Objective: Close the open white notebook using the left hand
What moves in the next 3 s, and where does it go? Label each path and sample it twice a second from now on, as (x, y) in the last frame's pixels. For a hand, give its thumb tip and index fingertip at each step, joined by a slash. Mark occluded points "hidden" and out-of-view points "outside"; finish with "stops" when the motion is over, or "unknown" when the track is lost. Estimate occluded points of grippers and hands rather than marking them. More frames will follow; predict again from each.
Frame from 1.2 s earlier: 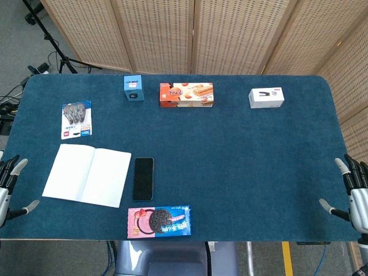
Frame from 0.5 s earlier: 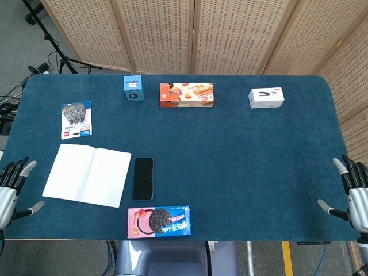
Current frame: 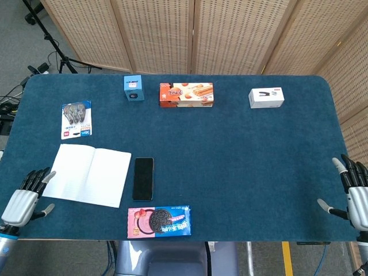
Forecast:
white notebook: (87, 175) (87, 175) (88, 174) (90, 171) (94, 167) (110, 172) (110, 174)
left robot hand: (53, 205)/(55, 172) (64, 204)/(67, 172) (65, 199)/(70, 169) (66, 193)/(72, 168) (73, 187)/(84, 170) (91, 185)/(109, 183) (87, 185)/(106, 176)

